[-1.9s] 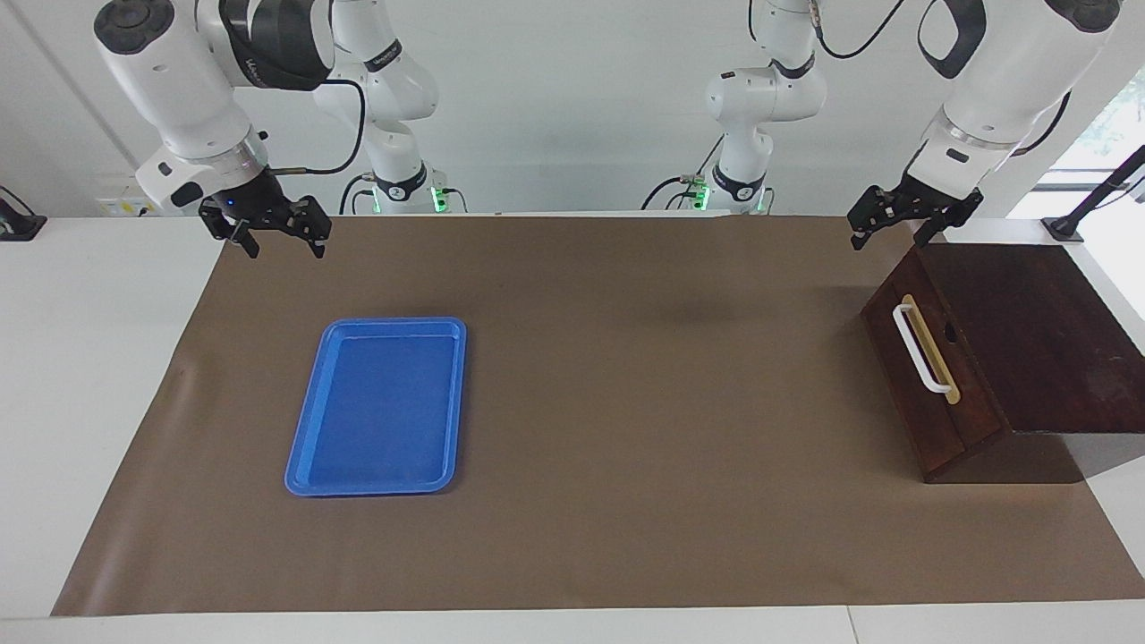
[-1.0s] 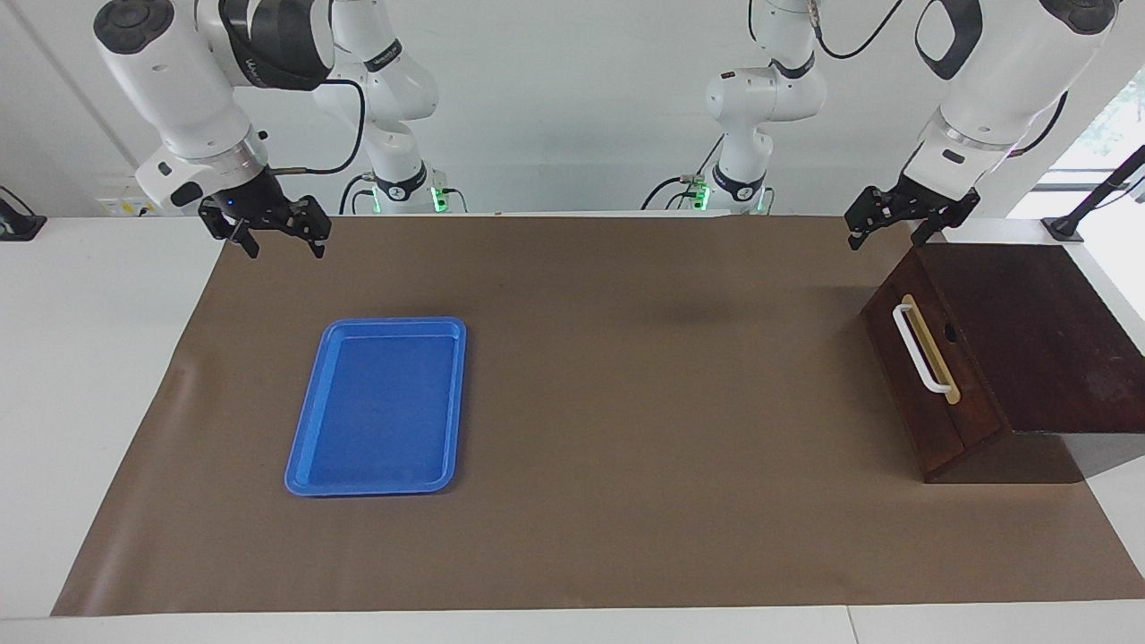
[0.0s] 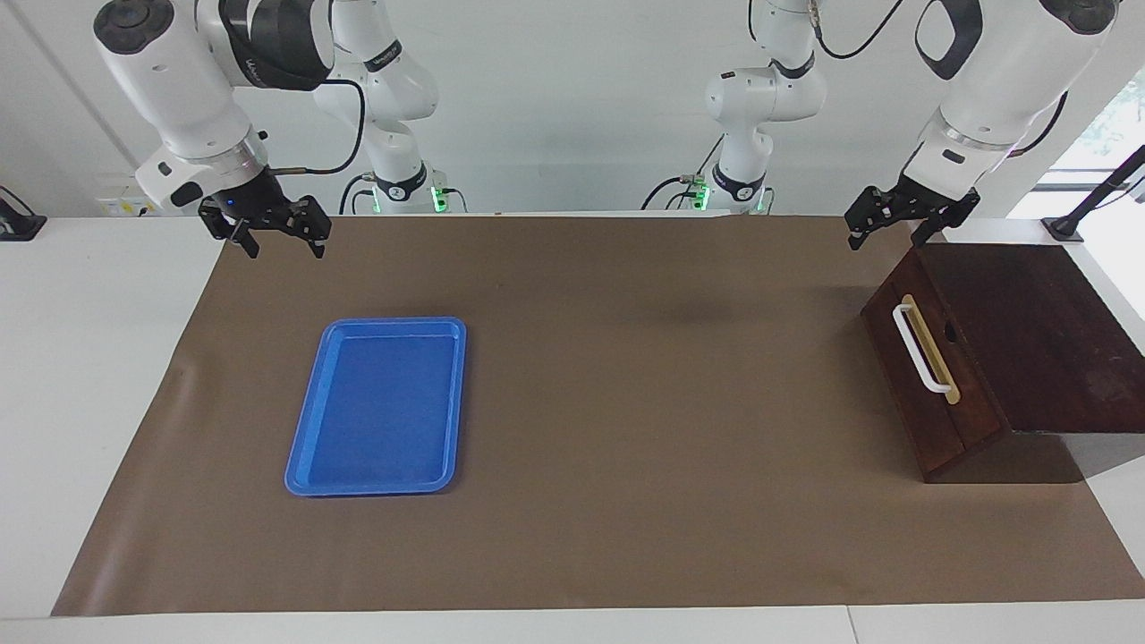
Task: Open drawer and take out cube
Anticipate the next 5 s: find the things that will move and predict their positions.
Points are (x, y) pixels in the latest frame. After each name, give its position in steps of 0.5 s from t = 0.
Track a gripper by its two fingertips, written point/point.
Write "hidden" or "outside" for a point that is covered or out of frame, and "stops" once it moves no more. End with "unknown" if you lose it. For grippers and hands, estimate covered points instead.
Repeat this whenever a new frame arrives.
wooden drawer with white handle: (989, 356) (989, 356) (989, 356) (989, 356) (989, 356) (989, 356) (985, 356) (943, 355) (926, 354) stops
robot's left gripper: (856, 245)/(915, 242) (856, 245)/(915, 242) (856, 245)/(915, 242) (857, 249)/(917, 245) (869, 310)/(932, 302) (867, 355)/(926, 348) (859, 364)/(916, 358) (806, 370)/(862, 365) (792, 370)/(848, 365) (810, 360)/(868, 350) (885, 351)/(924, 321)

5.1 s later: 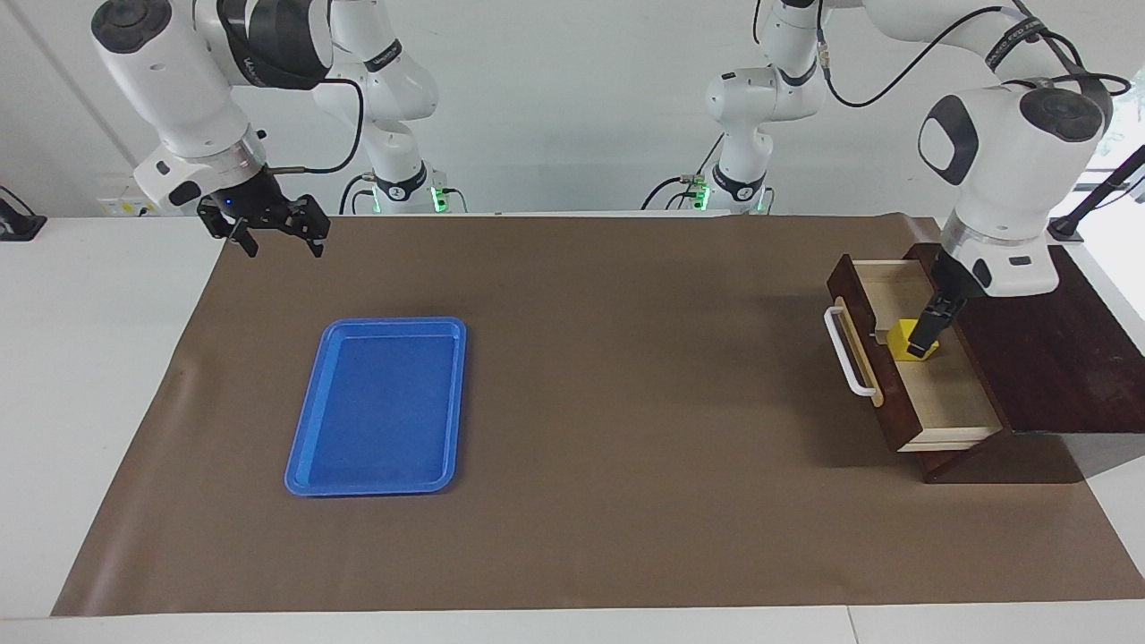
yellow cube: (912, 340) (912, 340) (912, 340) (912, 340) (914, 340) (892, 320) (814, 314) (696, 305) (657, 295) stops
robot's left gripper: (919, 352)/(944, 315) (941, 359)/(931, 314) (943, 366)/(920, 322) (937, 368)/(915, 325) (932, 362)/(918, 335) (919, 338)/(908, 309) (800, 336)/(787, 306) (710, 324)/(695, 296) (668, 312)/(655, 285) stops
robot's right gripper: (256, 252)/(317, 252) (255, 252)/(316, 252) (255, 252)/(316, 252) (255, 252)/(316, 252) (255, 252)/(316, 252) (255, 252)/(316, 252) (256, 248)/(316, 248) (248, 252)/(308, 255) (317, 289)/(364, 305) (421, 321)/(445, 357) (538, 291)/(561, 329)

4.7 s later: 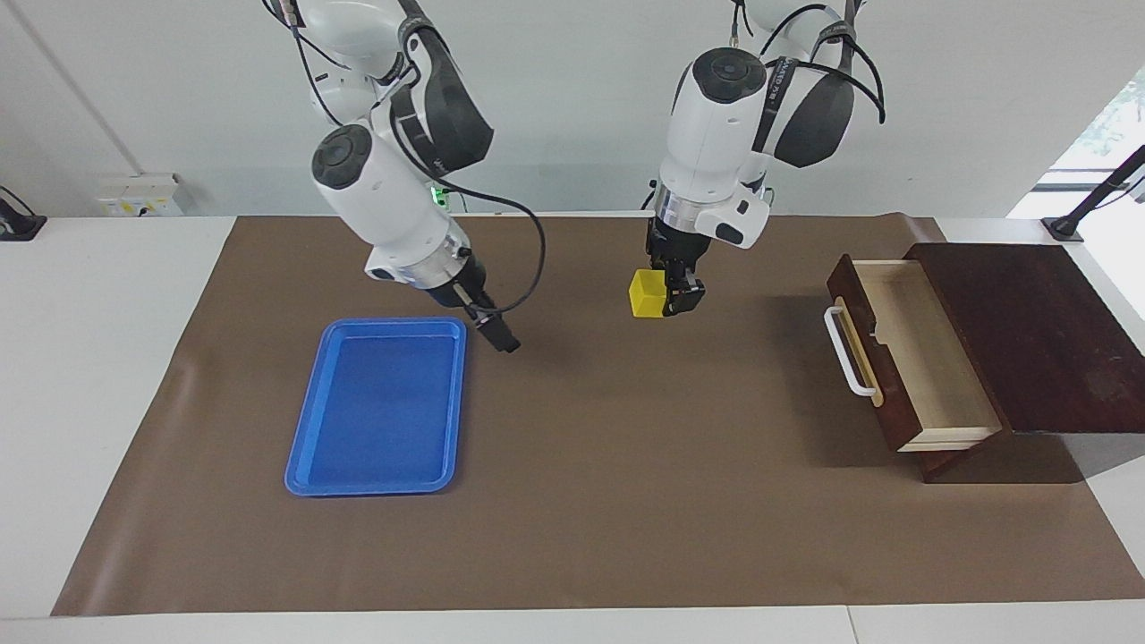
yellow cube: (649, 293) (658, 303) (642, 299) (633, 301) (635, 310) stops
robot's left gripper: (670, 314)/(657, 287) (678, 323)/(665, 296) (663, 318)/(650, 292) (655, 318)/(641, 293) (660, 328)/(642, 303) (660, 331)/(642, 306) (657, 331)/(638, 307) (652, 331)/(636, 306) (650, 330)/(634, 305) (650, 330)/(634, 305) (708, 347)/(686, 302)
robot's right gripper: (487, 310)/(510, 347) (548, 285)/(571, 323) (580, 295)/(600, 338) (597, 299)/(619, 343) (599, 294)/(618, 339) (601, 293)/(620, 338) (610, 288)/(632, 331) (613, 288)/(635, 328) (617, 301)/(631, 327) stops

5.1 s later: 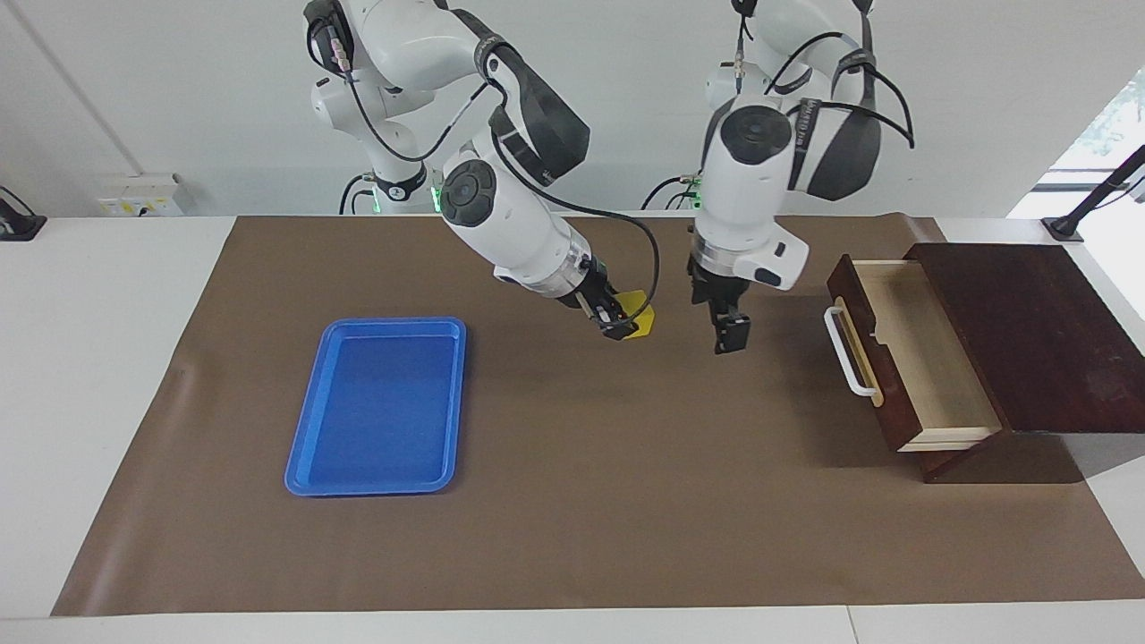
yellow cube: (633, 315) (518, 364) (394, 377) (380, 382) (382, 385) (388, 384) stops
wooden drawer with white handle: (923, 354) (923, 354) (926, 354) (970, 356) (987, 356) stops
robot's left gripper: (729, 352)/(706, 306) (850, 368)/(827, 320) (886, 371)/(865, 323) (937, 370)/(913, 323) (961, 366)/(936, 321) (923, 343)/(928, 300) (881, 283)/(924, 260) (847, 247)/(902, 240) stops
robot's right gripper: (617, 304)/(631, 330) (500, 354)/(507, 383) (375, 366)/(372, 396) (379, 369)/(375, 397) (382, 374)/(378, 400) (384, 373)/(380, 398) (387, 360)/(381, 403) (366, 324)/(364, 366) (317, 258)/(340, 290) (257, 235)/(316, 237) (244, 238)/(309, 236)

